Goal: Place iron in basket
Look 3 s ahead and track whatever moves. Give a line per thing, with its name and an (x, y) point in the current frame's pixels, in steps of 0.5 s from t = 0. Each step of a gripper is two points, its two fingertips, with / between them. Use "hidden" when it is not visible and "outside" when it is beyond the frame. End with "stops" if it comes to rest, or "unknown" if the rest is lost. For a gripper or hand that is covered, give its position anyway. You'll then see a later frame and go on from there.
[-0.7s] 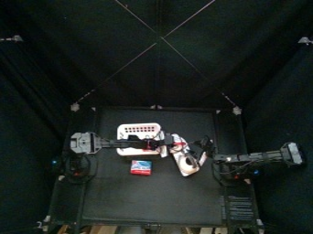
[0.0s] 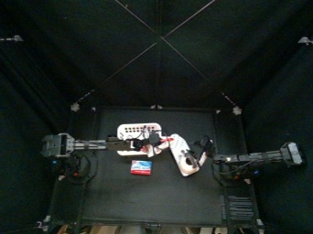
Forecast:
small red and white iron: (164, 143) (147, 143) (132, 137) (132, 138) (133, 140) (134, 141) (135, 142)
robot's left gripper: (164, 141)/(165, 147) (144, 140)/(145, 145) (128, 134)/(130, 139) (129, 135)/(131, 139) (131, 135)/(133, 139) (131, 137)/(134, 141) (132, 137)/(136, 142)

